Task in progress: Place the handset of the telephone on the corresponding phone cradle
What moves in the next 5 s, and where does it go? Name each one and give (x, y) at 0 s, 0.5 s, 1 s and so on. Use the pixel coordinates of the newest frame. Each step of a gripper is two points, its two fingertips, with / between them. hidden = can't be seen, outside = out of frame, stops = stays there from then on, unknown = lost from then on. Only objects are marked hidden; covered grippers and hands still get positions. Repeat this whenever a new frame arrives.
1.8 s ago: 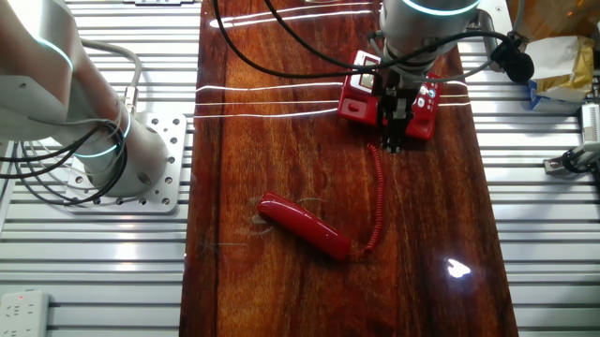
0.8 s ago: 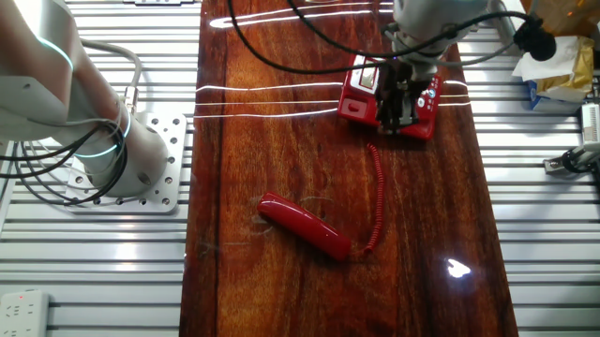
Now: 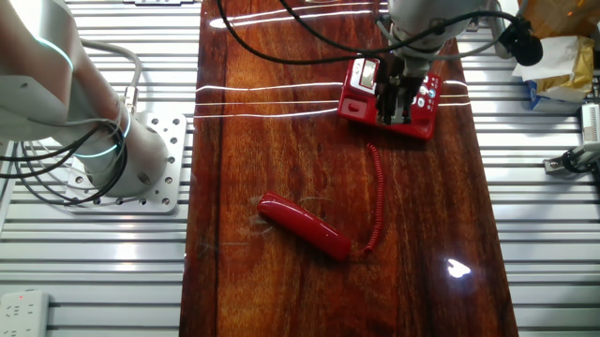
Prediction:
gripper: (382, 122)/(382, 122) (382, 126)/(382, 126) (378, 179)/(378, 179) (371, 233)/(371, 233) (344, 235)/(344, 235) (341, 236)/(341, 236) (333, 232)/(332, 237) (326, 225)/(323, 241) (328, 217)/(322, 249) stops

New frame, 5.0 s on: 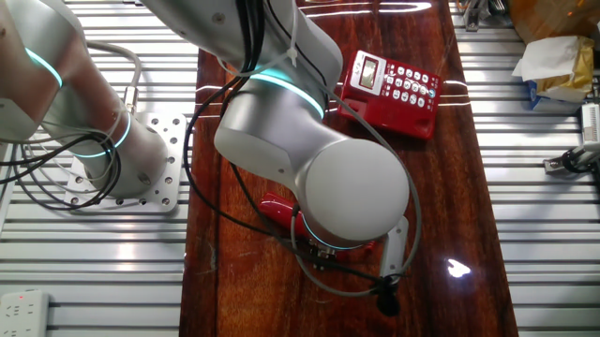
red telephone handset: (304, 226) (305, 224) (315, 227) (328, 230) (349, 233) (357, 228) (370, 208) (384, 192) (390, 189) stops
gripper: (328, 213)/(320, 252) (327, 217)/(320, 249) (327, 222)/(323, 245) (345, 225)/(341, 249) (367, 227)/(364, 252) (374, 219)/(372, 243) (383, 200)/(379, 224) (390, 179)/(386, 203) stops

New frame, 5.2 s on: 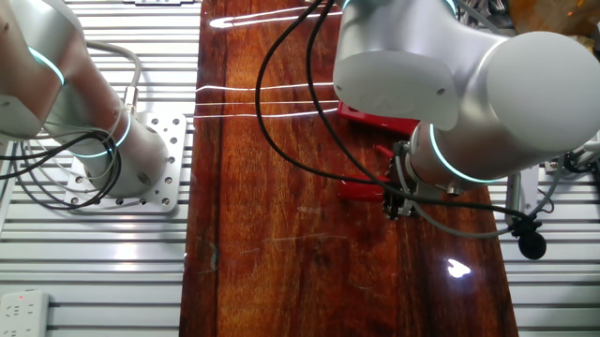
red telephone handset: (391, 189) (401, 178) (402, 178) (403, 171) (404, 153) (402, 129) (399, 112) (393, 96) (388, 90) stops
gripper: (390, 179)/(386, 203) (401, 171)/(398, 193) (401, 169)/(398, 192) (403, 160)/(400, 184) (407, 140)/(403, 163) (408, 117)/(404, 140) (407, 95)/(403, 117) (400, 80)/(395, 101) (384, 84)/(379, 104) (384, 84)/(380, 104) (392, 82)/(388, 102)

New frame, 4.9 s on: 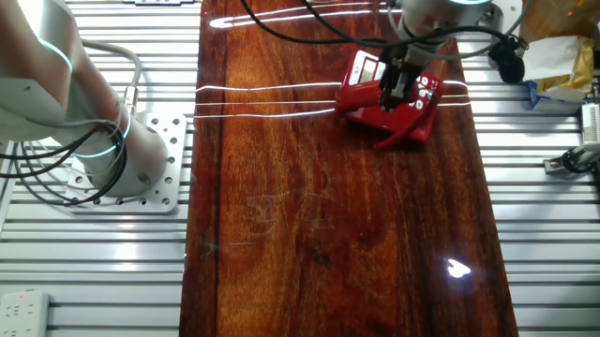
red telephone handset: (382, 92) (385, 93) (391, 96) (394, 101) (398, 105) (401, 108) (400, 109) (393, 111) stops
gripper: (387, 83)/(382, 103) (396, 85)/(392, 105) (406, 87)/(402, 107) (414, 93)/(412, 112) (427, 97)/(426, 115) (425, 102)/(424, 120) (424, 104)/(423, 122) (418, 106)/(417, 124) (416, 109)/(415, 127) stops

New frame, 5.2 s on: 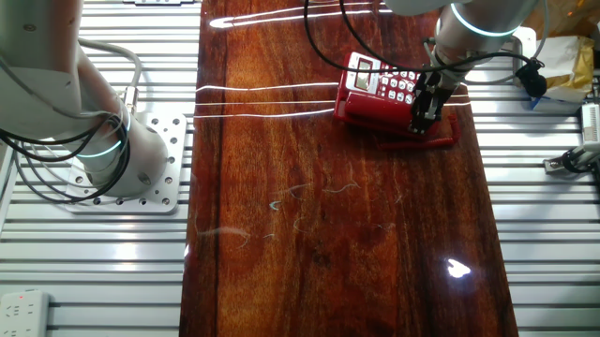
gripper: (414, 110)/(413, 128) (412, 111)/(411, 128) (413, 111)/(411, 128) (412, 106)/(410, 130) (414, 98)/(410, 132) (408, 97)/(405, 127) (405, 95)/(401, 117) (405, 96)/(401, 112) stops

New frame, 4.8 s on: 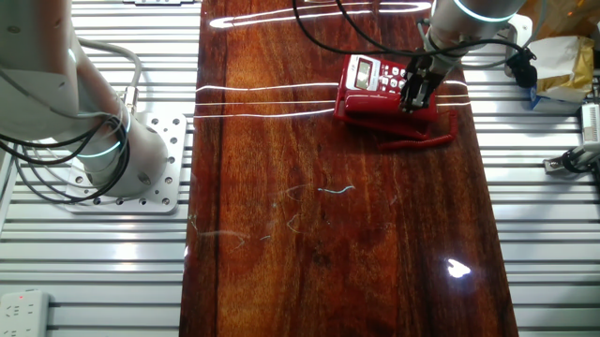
red telephone handset: (391, 106) (391, 106) (391, 107) (391, 107) (391, 107) (391, 107) (391, 107) (392, 108) (393, 110) (403, 115) (411, 120)
gripper: (405, 95)/(402, 111) (405, 104)/(403, 112) (410, 89)/(408, 116) (408, 75)/(403, 105) (403, 80)/(401, 94) (399, 89)/(399, 89) (399, 92)/(399, 92) (399, 93)/(399, 93) (399, 96)/(399, 96) (399, 99)/(399, 99) (405, 99)/(405, 99)

